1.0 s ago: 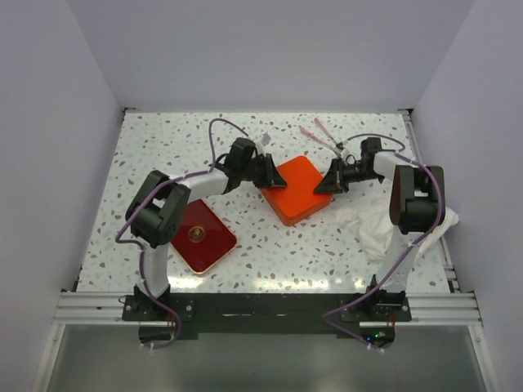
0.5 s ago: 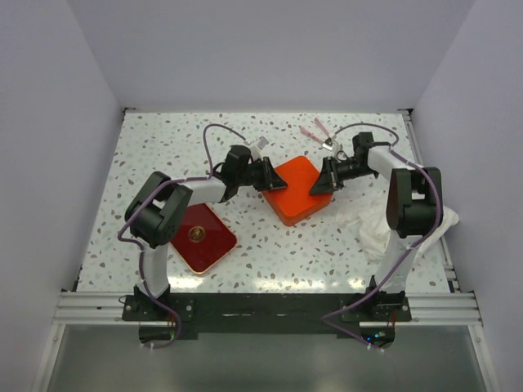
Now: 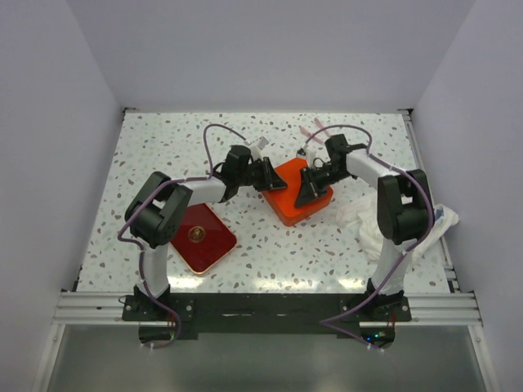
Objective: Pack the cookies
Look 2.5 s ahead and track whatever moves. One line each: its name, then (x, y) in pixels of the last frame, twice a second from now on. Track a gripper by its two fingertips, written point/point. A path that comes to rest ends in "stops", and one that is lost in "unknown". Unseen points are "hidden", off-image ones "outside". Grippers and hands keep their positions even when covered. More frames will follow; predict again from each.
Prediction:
robot's left gripper: (284, 188)/(285, 188) (284, 188)/(285, 188) (284, 188)/(285, 188) (284, 188)/(285, 188) (284, 188)/(285, 188) (270, 182)/(279, 180)
robot's right gripper: (296, 206)/(296, 205) (304, 177)/(305, 177) (302, 165)/(303, 165) (301, 151)/(301, 152) (306, 160)/(307, 161) (314, 145)/(323, 144)

